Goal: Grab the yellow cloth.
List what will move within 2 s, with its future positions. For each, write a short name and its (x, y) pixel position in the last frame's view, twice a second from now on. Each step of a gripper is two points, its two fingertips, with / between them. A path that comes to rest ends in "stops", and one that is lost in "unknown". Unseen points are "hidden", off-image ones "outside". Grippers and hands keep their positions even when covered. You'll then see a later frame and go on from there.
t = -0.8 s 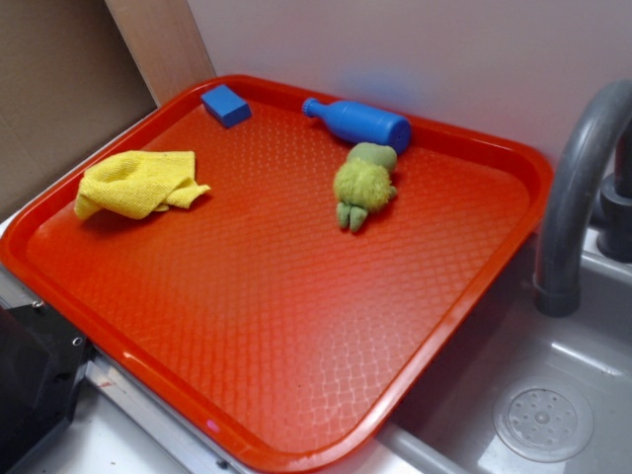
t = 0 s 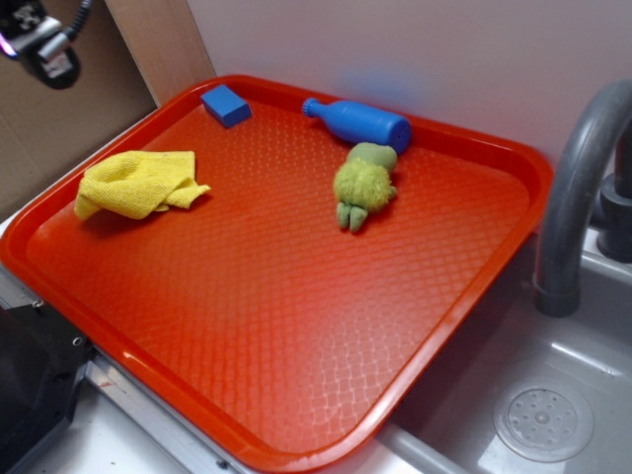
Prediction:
robot's right gripper: (36, 48)/(73, 69) (120, 129)/(131, 159) (122, 129)/(134, 160) (146, 182)/(157, 208) (142, 182)/(149, 198)

